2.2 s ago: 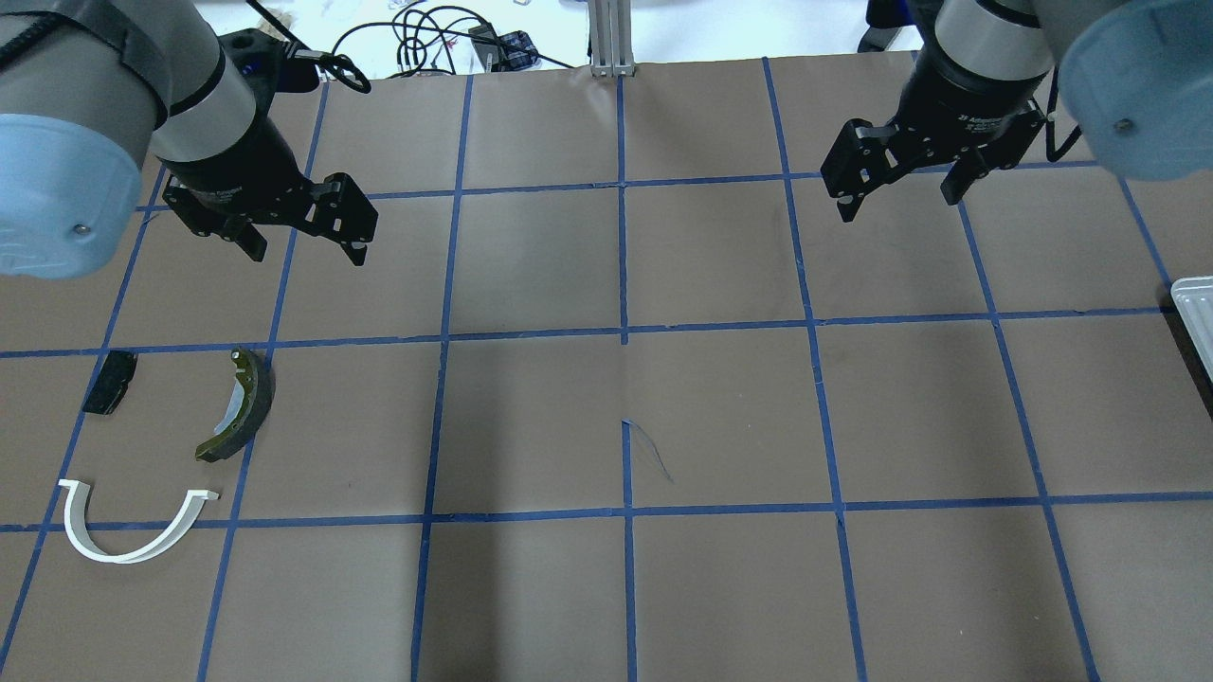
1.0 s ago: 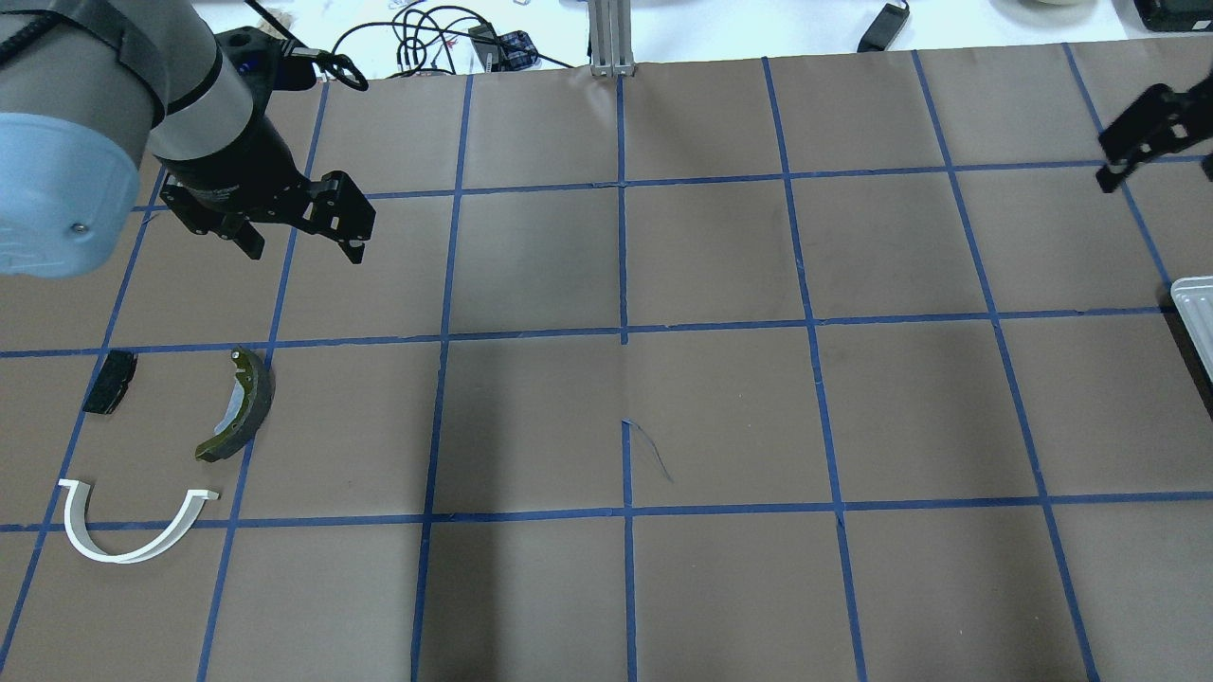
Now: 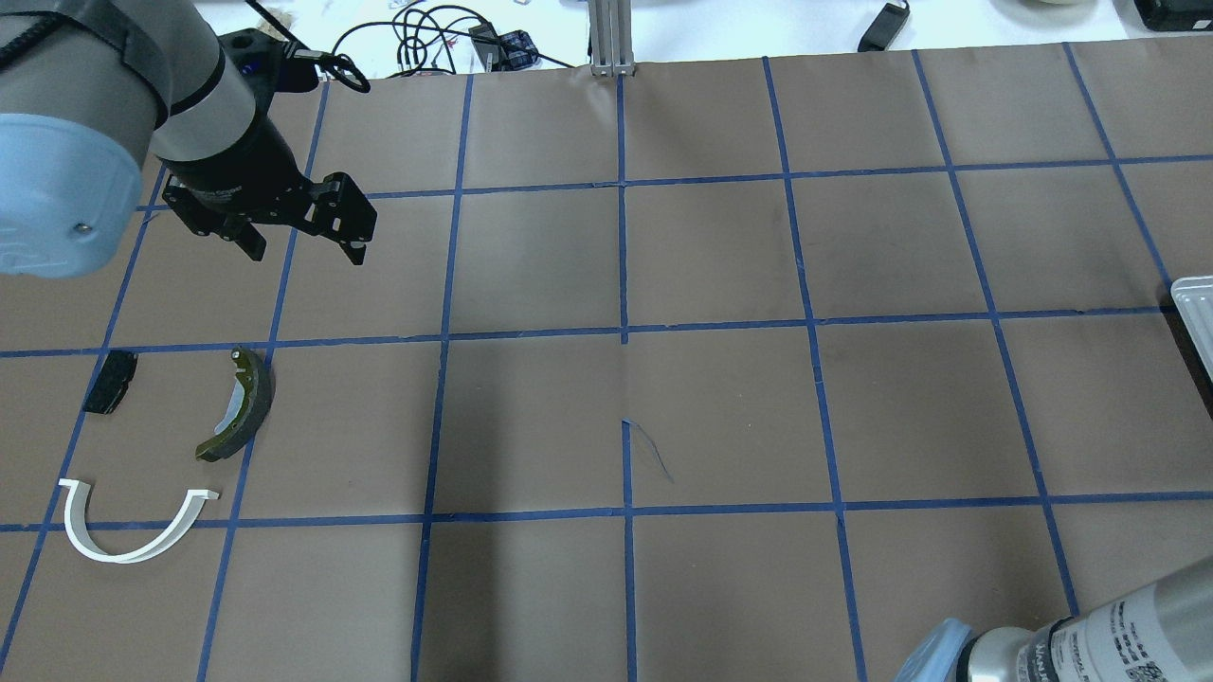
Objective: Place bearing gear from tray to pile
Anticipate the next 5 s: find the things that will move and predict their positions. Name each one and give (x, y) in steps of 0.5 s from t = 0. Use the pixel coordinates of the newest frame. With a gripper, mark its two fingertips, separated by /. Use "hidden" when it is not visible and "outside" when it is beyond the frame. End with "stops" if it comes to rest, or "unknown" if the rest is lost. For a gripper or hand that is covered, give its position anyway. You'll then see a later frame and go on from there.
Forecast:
small black bearing gear: hidden hidden hidden hidden hidden hidden hidden (906, 231) (670, 272) (590, 318) (563, 333)
robot's right gripper: outside outside outside outside outside outside (1155, 262)/(1173, 260) (895, 228)/(913, 226) (658, 278)/(675, 278) (562, 330)/(582, 330) (594, 306)/(659, 300)

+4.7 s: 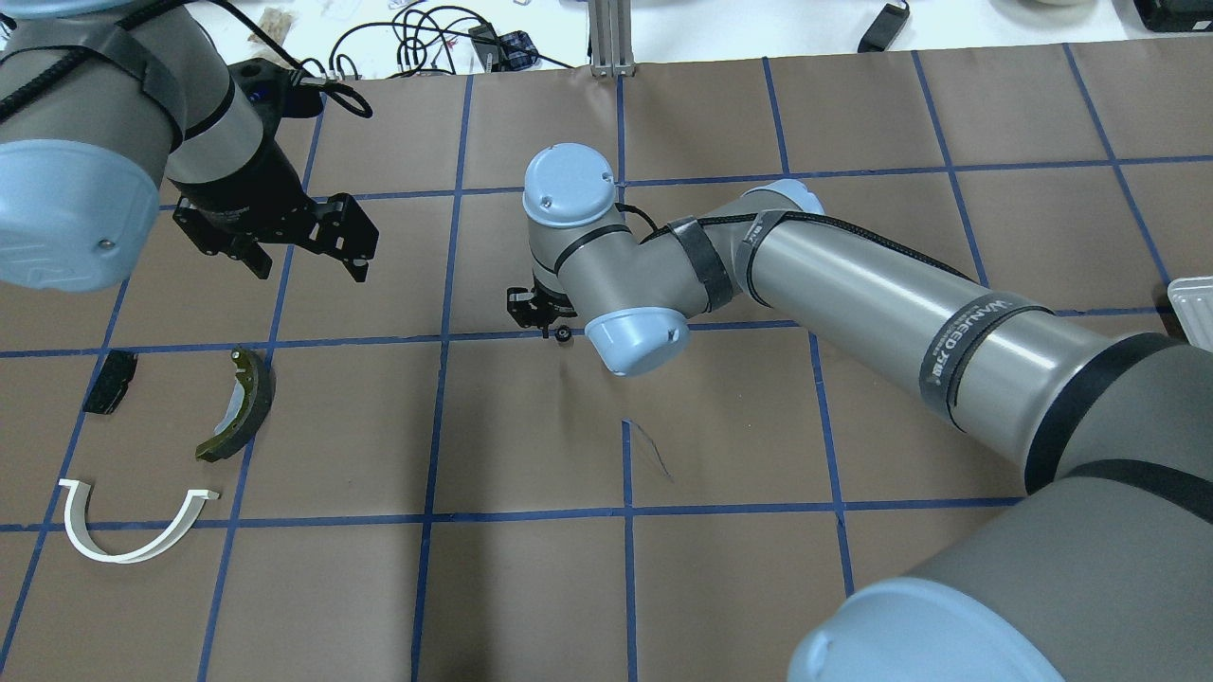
small black bearing gear: (563, 333) (563, 333) (563, 333) (563, 333) (563, 333) (563, 333) (556, 330) (532, 324) (400, 296) (268, 267) (210, 311)
robot's left gripper: (273, 272)/(361, 274) (299, 261)/(384, 259) (406, 275)/(482, 270) (503, 300)/(571, 298) (532, 322)/(593, 322) (543, 333)/(585, 333) (551, 341)/(574, 342) (533, 326)/(550, 326) (407, 266)/(425, 267) (260, 269)/(279, 269) (204, 317)/(222, 317)
robot's right gripper: (552, 332)/(591, 332) (652, 275)/(722, 271) (859, 212)/(932, 211) (1094, 232)/(1173, 226) outside outside outside outside outside outside outside

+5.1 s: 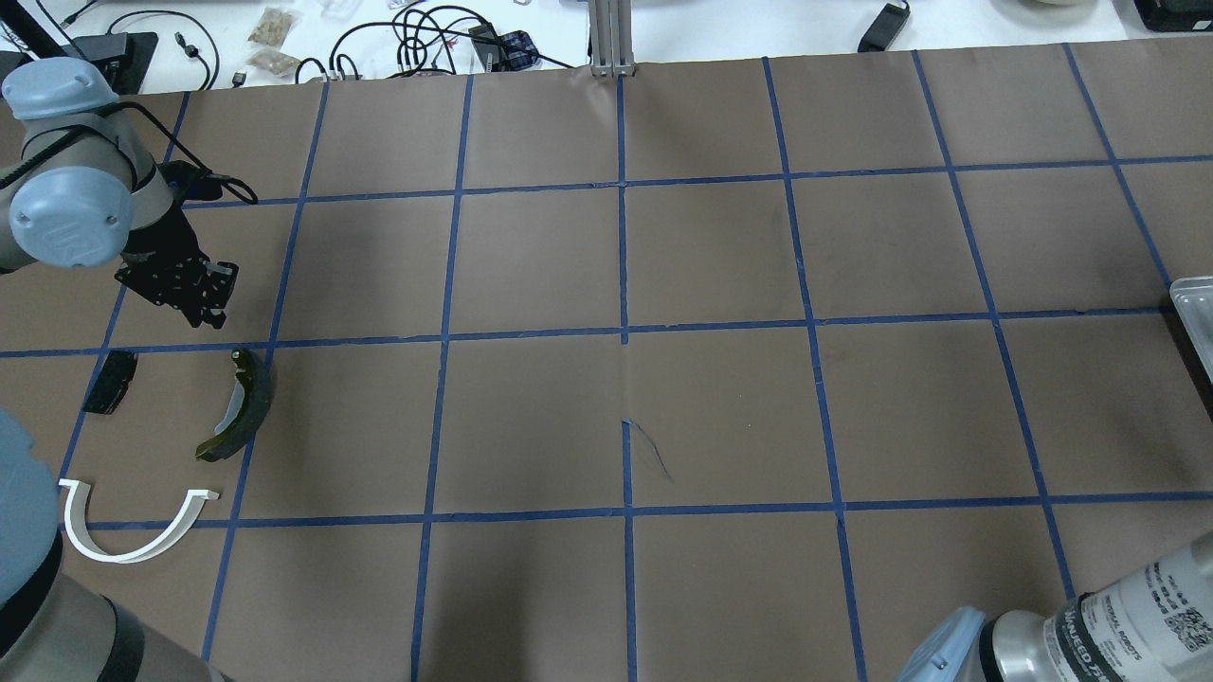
small black bearing gear: (205, 318) (175, 351) (176, 375) (179, 390) (182, 395) (185, 396) (194, 396) stops
small black bearing gear: hidden hidden (988, 210) (846, 234) (633, 299) (564, 355) stops
robot's left gripper: (200, 323)/(218, 324) (170, 355)/(187, 356) (180, 382)/(197, 382) (173, 397)/(190, 397) (179, 400)/(195, 400) (181, 400)/(197, 400) (158, 389)/(205, 389) (149, 295)/(215, 296) (312, 238)/(381, 233) (453, 267)/(521, 268) (508, 328)/(572, 327)
robot's right gripper: outside outside (1110, 231)/(1130, 229) (829, 216)/(848, 218) (611, 304)/(629, 307) (553, 355)/(579, 360) (575, 292)/(643, 304) (741, 210)/(822, 216) (851, 166)/(956, 166) (860, 180)/(966, 176) (854, 197)/(959, 195)

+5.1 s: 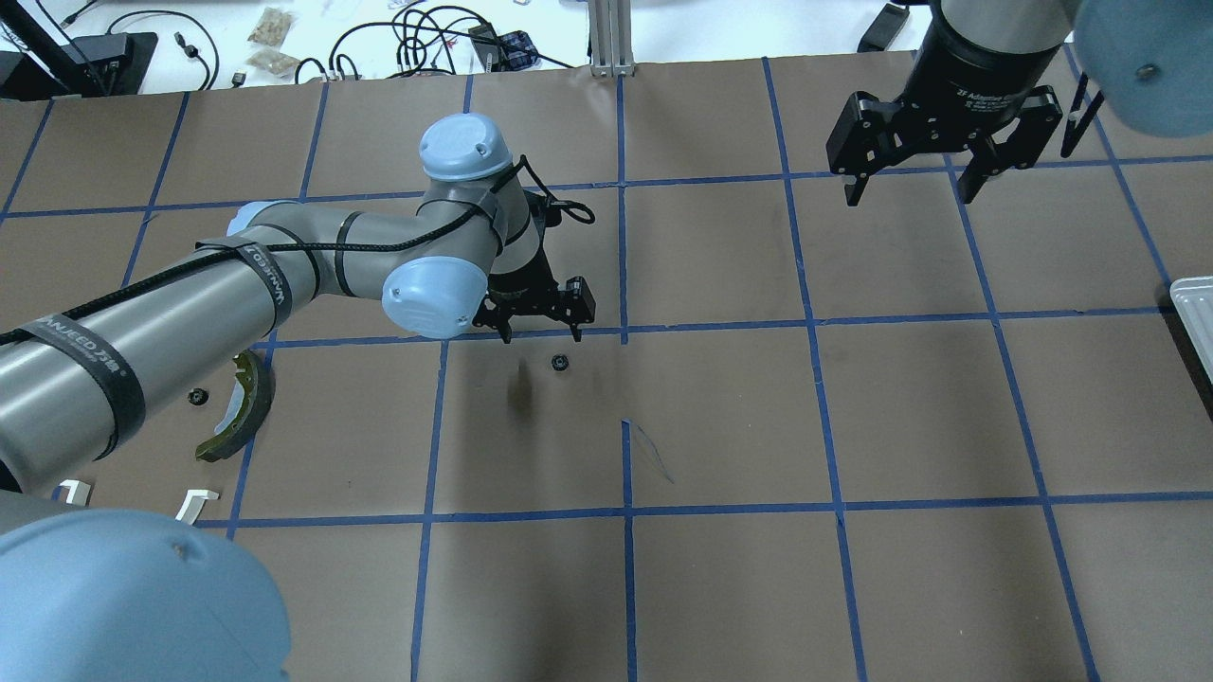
small black bearing gear: (559, 362) (559, 362) (557, 359) (532, 323) (484, 292) (319, 291) (182, 305) (163, 356) (170, 381) (176, 393) (176, 394)
robot's left gripper: (511, 337)/(576, 335) (524, 355)/(586, 352) (534, 361)/(578, 359) (548, 357)/(565, 356) (484, 280)/(501, 278) (306, 242)/(322, 240) (168, 313)/(184, 311) (160, 359)/(175, 358) (167, 383)/(182, 381) (171, 393)/(187, 391) (172, 395)/(187, 393)

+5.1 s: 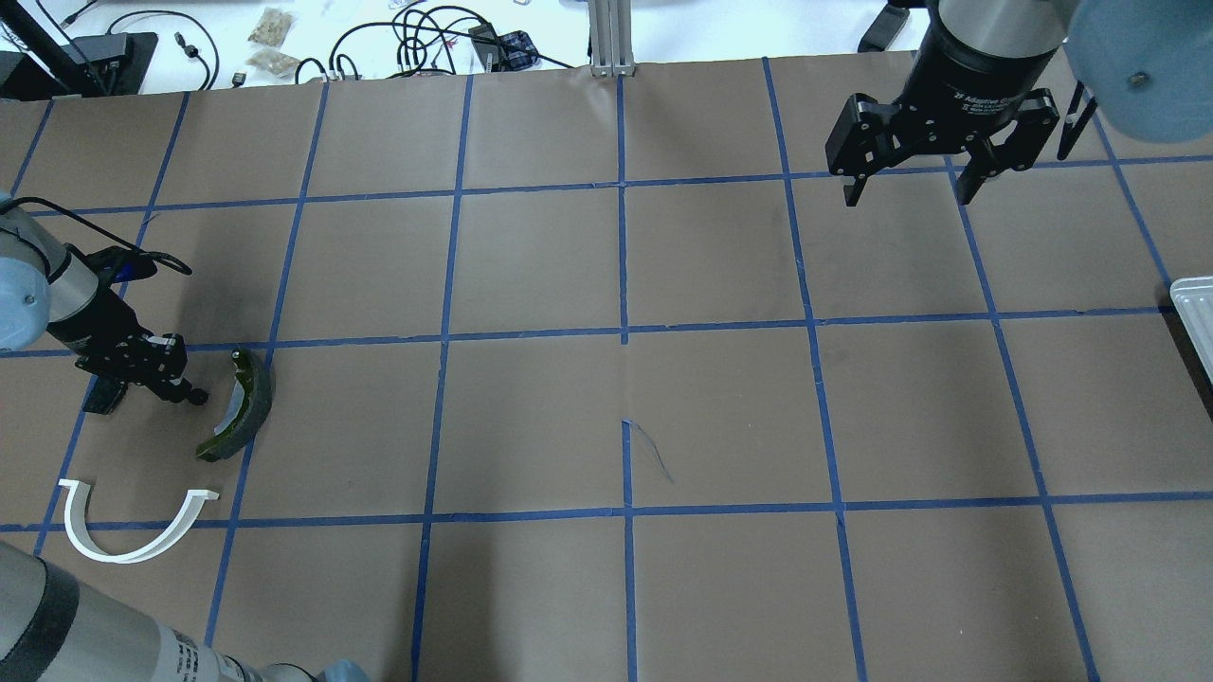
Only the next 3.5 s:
robot's left gripper: (171, 395)/(186, 393) (162, 396)/(191, 392) (134, 382)/(191, 375) (99, 304)/(168, 297) (124, 215)/(204, 213) (194, 183)/(280, 182) (255, 207)/(344, 211) (272, 238)/(361, 240)

